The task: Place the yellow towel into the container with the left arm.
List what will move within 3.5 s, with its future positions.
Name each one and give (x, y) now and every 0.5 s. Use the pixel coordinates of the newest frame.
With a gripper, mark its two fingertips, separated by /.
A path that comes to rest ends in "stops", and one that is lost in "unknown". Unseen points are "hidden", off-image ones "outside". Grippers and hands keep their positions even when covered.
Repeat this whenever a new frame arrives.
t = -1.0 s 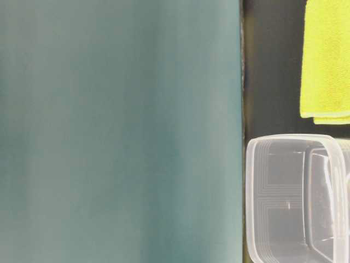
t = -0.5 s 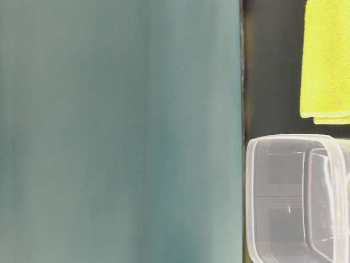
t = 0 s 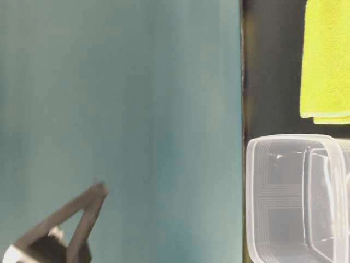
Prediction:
yellow towel: (326, 61) (326, 61) (326, 61) (328, 61) (309, 63) (207, 106) (240, 200) (295, 201)
black robot gripper: (105, 187)/(97, 179) (172, 99)/(162, 97) (280, 33)/(270, 41) (349, 34)/(349, 38) (317, 38)/(317, 39) (181, 106)/(177, 105) (216, 210)/(210, 206) (262, 215)/(244, 203)

